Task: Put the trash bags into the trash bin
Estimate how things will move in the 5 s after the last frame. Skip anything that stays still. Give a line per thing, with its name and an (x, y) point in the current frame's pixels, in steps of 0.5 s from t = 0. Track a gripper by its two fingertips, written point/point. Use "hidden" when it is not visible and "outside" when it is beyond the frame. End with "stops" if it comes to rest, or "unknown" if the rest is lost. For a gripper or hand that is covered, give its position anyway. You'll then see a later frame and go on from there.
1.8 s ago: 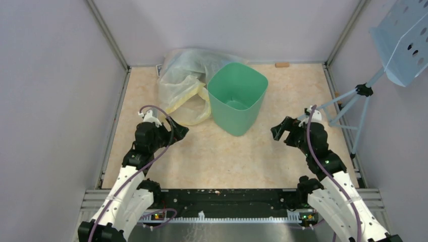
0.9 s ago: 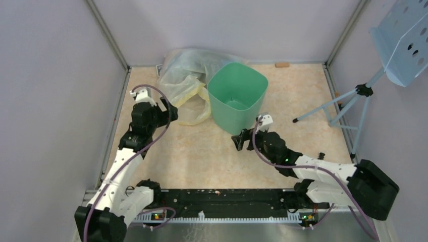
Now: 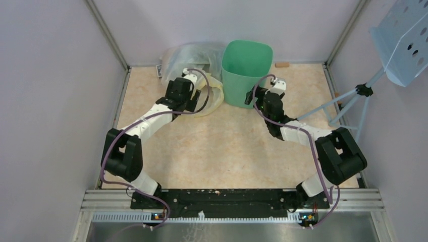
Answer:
large clear bag with yellow rim: (194, 79) (194, 80) (194, 85) (195, 94) (195, 98) (196, 99) (198, 100) (199, 101) (201, 102) (204, 104) (205, 104)
robot's left gripper: (172, 98)/(189, 104) (178, 99)/(180, 100) (170, 100)/(170, 100) (168, 117)/(168, 117) (168, 121)/(168, 121) (161, 122)/(180, 124) (173, 101)/(192, 109) (185, 102)/(188, 103) (183, 110)/(183, 110) (189, 111)/(189, 111) (190, 110)/(190, 110)
robot's right gripper: (248, 93)/(265, 97) (249, 102)/(266, 103) (227, 123)/(241, 120) (217, 120)/(231, 112) (200, 115)/(212, 103) (203, 109)/(203, 109) (200, 109)/(200, 109) (206, 105)/(206, 105) (216, 94)/(223, 90) (221, 117)/(228, 113) (216, 126)/(217, 126)

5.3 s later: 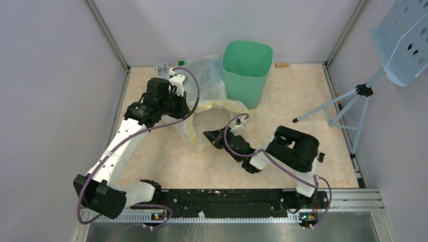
large clear bag with yellow rim: (205, 104) (205, 104) (204, 103) (203, 102) (200, 102) (201, 103) (200, 101) (199, 102) (198, 103) (195, 101) (168, 106)
pale blue trash bag: hidden hidden hidden hidden hidden hidden hidden (196, 109) (232, 101) (271, 111) (247, 129)
black trash bag: hidden hidden hidden hidden (179, 118) (179, 118) (179, 117) (181, 116) (192, 120) (190, 114) (152, 117)
bright blue trash bag: (215, 69) (215, 69) (215, 69) (215, 69) (215, 69) (215, 69) (215, 69) (215, 69) (215, 69) (214, 71) (192, 91)
robot's left gripper: (189, 111)/(189, 111) (188, 113)/(188, 113) (186, 115)/(186, 115) (180, 112)/(180, 112) (168, 106)/(168, 106) (173, 107)/(173, 107) (170, 107)/(170, 107) (170, 108)/(170, 108) (178, 115)/(178, 115) (159, 100)/(159, 100) (122, 91)/(132, 84)
robot's right gripper: (204, 131)/(204, 132) (190, 110)/(190, 115) (185, 96)/(185, 104) (185, 101)/(185, 101) (206, 118)/(206, 118) (189, 102)/(192, 109) (183, 101)/(183, 101) (201, 101)/(201, 101) (237, 94)/(237, 94) (267, 108)/(267, 108) (243, 127)/(246, 126)

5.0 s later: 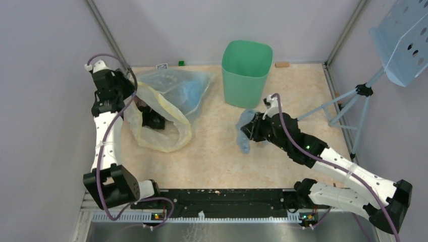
large clear bag with yellow rim: (167, 106) (176, 109) (180, 112) (177, 111) (172, 111) (168, 111) (163, 112) stops
pale blue trash bag: (247, 130) (238, 133) (236, 137) (236, 140) (236, 141) (237, 141) (238, 142) (239, 143) (240, 144) (240, 139) (236, 138)
black trash bag: (151, 117) (165, 122) (173, 125) (173, 125) (170, 127) (163, 130) (158, 130) stops
robot's left gripper: (122, 92)/(133, 84) (153, 103)/(173, 99) (142, 109)/(164, 105) (181, 99)/(184, 99) (219, 112)/(219, 112) (179, 123)/(179, 123) (197, 117)/(205, 118) (233, 123)/(245, 136) (231, 125)/(243, 137) (214, 124)/(214, 124) (197, 131)/(197, 131)
robot's right gripper: (242, 127)/(246, 126) (247, 132)/(262, 131) (237, 149)/(249, 146) (238, 144)/(251, 141) (238, 153)/(252, 149) (244, 149)/(258, 146) (253, 145)/(266, 145) (261, 143)/(270, 147) (257, 146)/(259, 147) (267, 140)/(268, 140) (281, 138)/(282, 138)

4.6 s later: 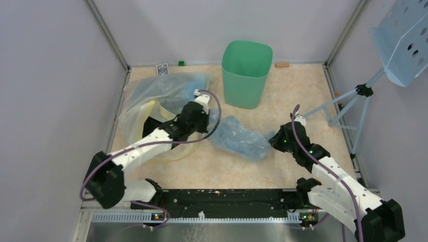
pale blue trash bag: (238, 137) (236, 138) (234, 139) (237, 145) (235, 144) (237, 135) (247, 130) (248, 139) (250, 142) (247, 143) (243, 145)
robot's left gripper: (208, 123)/(208, 123) (198, 131)/(198, 131) (198, 120)/(198, 120) (211, 132)/(211, 132) (209, 134)/(209, 134) (195, 122)/(205, 125) (200, 129)/(212, 130) (223, 144)/(232, 143) (233, 141)/(241, 139) (232, 135)/(232, 135) (231, 143)/(231, 143)
robot's right gripper: (271, 140)/(271, 140) (282, 137)/(282, 137) (280, 137)/(282, 138) (253, 136)/(264, 134) (240, 143)/(250, 139) (256, 130)/(257, 130) (254, 135)/(254, 135) (243, 152)/(247, 150) (240, 152)/(244, 151) (248, 144)/(257, 142) (251, 142)/(261, 141)

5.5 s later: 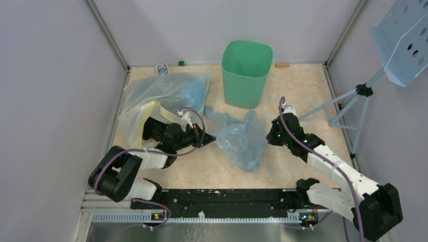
pale blue trash bag: (239, 139) (220, 144) (222, 148) (224, 149) (226, 148) (228, 142) (230, 142) (227, 141) (225, 138) (224, 129) (224, 128)
robot's left gripper: (216, 138)/(216, 138) (204, 133)/(204, 133) (207, 138)/(207, 138) (206, 141)/(213, 142) (214, 152)/(219, 153) (212, 145)/(212, 145) (212, 146)/(212, 146) (214, 143)/(214, 143) (216, 137)/(216, 137) (208, 132)/(208, 132) (199, 131)/(199, 131)
robot's right gripper: (268, 136)/(268, 137) (268, 137)/(272, 138) (243, 134)/(254, 134) (238, 132)/(239, 132) (239, 127)/(239, 127) (254, 109)/(254, 109) (263, 107)/(268, 107) (254, 141)/(266, 140) (238, 156)/(247, 154) (241, 153)/(241, 153) (261, 146)/(261, 146)

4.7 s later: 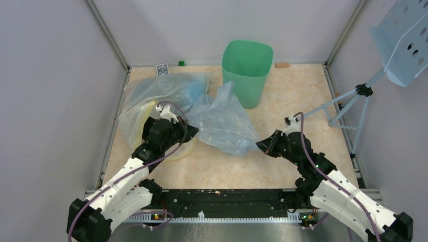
pale blue trash bag: (223, 124) (225, 131) (232, 136) (235, 135) (239, 136) (237, 139) (237, 140) (239, 139) (238, 138) (233, 132) (233, 132)
robot's left gripper: (198, 129)/(198, 129) (203, 130)/(203, 130) (214, 131)/(214, 131) (227, 122)/(227, 122) (237, 116)/(237, 116) (229, 123)/(237, 129) (210, 134)/(218, 137) (205, 145)/(215, 147) (213, 147)/(217, 147) (196, 137)/(196, 137) (184, 134)/(184, 134)
robot's right gripper: (257, 143)/(257, 143) (258, 145)/(269, 147) (247, 152)/(258, 148) (235, 171)/(243, 165) (236, 154)/(247, 145) (250, 130)/(265, 126) (240, 121)/(254, 116) (237, 119)/(246, 115) (242, 124)/(246, 122) (274, 115)/(274, 115) (274, 129)/(278, 130)

